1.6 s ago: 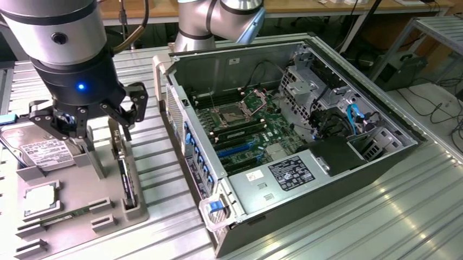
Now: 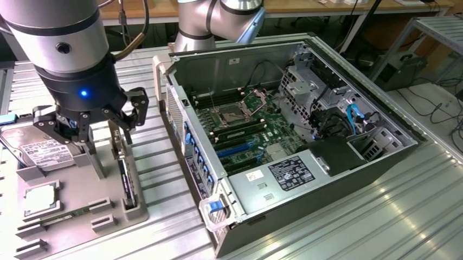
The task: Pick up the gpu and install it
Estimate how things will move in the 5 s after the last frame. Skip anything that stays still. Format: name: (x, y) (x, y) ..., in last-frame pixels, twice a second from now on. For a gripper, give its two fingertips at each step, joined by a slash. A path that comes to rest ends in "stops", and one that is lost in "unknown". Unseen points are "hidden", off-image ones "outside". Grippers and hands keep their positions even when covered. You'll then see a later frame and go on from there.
gripper: (128, 141)/(95, 150) (128, 142)/(96, 151) (128, 143)/(96, 152) (128, 144)/(96, 152) (129, 144)/(97, 153) (129, 146)/(97, 155) (130, 148)/(98, 157) (131, 151)/(99, 160) (131, 154)/(100, 163) stops

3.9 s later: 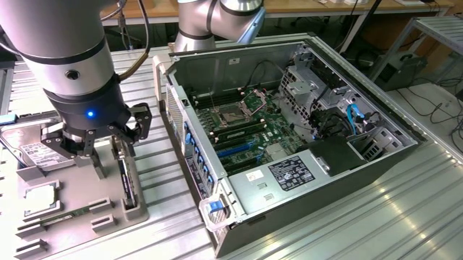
gripper: (131, 153)/(100, 163) (131, 155)/(100, 164) (132, 156)/(101, 165) (132, 157)/(101, 167) (133, 159)/(102, 168) (133, 161)/(103, 170) (134, 164)/(104, 173) (136, 170)/(107, 179) (132, 176)/(118, 180) (129, 174)/(119, 177) (128, 171)/(118, 174)

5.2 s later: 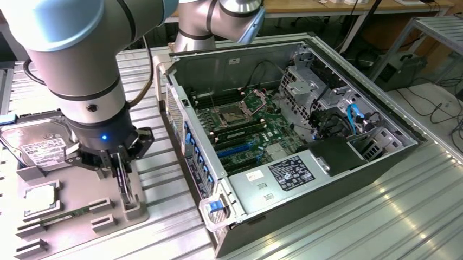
graphics card: (122, 171) (122, 170) (121, 168) (120, 167) (119, 164) (118, 162) (117, 159) (116, 157) (115, 154) (113, 151) (112, 148)
gripper: (128, 170)/(118, 173) (127, 169)/(117, 172) (127, 168)/(117, 171) (126, 166)/(116, 169) (125, 163)/(115, 166) (125, 161)/(114, 164) (124, 158)/(113, 161) (123, 155)/(111, 158) (122, 153)/(110, 156) (121, 150)/(109, 153) (120, 148)/(108, 151)

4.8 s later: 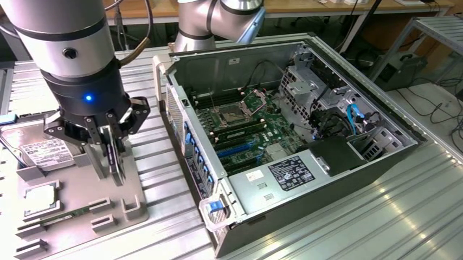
graphics card: (113, 149) (112, 146) (111, 144) (111, 143) (110, 141) (110, 140) (109, 139) stops
gripper: (121, 149)/(109, 152) (120, 146)/(108, 149) (119, 144)/(107, 147) (118, 142)/(106, 145) (118, 140)/(105, 143) stops

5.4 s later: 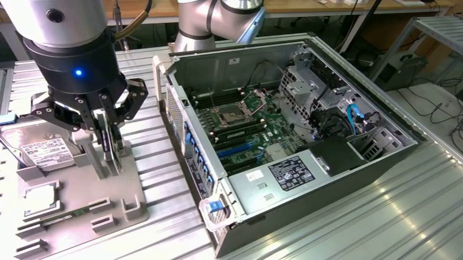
graphics card: (108, 136) (107, 134) (107, 133) (106, 132) (106, 130) (105, 129) (105, 127) (105, 126) (104, 125) (103, 122) (101, 117)
gripper: (117, 137)/(104, 140) (116, 136)/(104, 139) (116, 135)/(103, 138) (116, 134)/(103, 137) (115, 133)/(102, 136) (115, 131)/(102, 134) (114, 130)/(101, 132) (114, 129)/(101, 132) (114, 129)/(101, 132) (113, 125)/(99, 128) (110, 119)/(97, 122)

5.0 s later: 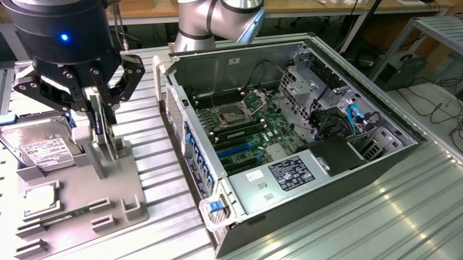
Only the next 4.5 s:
graphics card: (101, 117) (97, 107) (94, 98) (90, 87) (86, 75) (85, 72) (86, 71) (91, 70) (97, 69) (100, 69)
gripper: (110, 119)/(97, 122) (107, 110)/(93, 113) (105, 102)/(90, 104) (100, 88)/(84, 91) (97, 79)/(80, 81) (96, 75)/(79, 77) (97, 75)/(80, 77) (102, 74)/(85, 76) (108, 73)/(92, 76) (113, 73)/(97, 75)

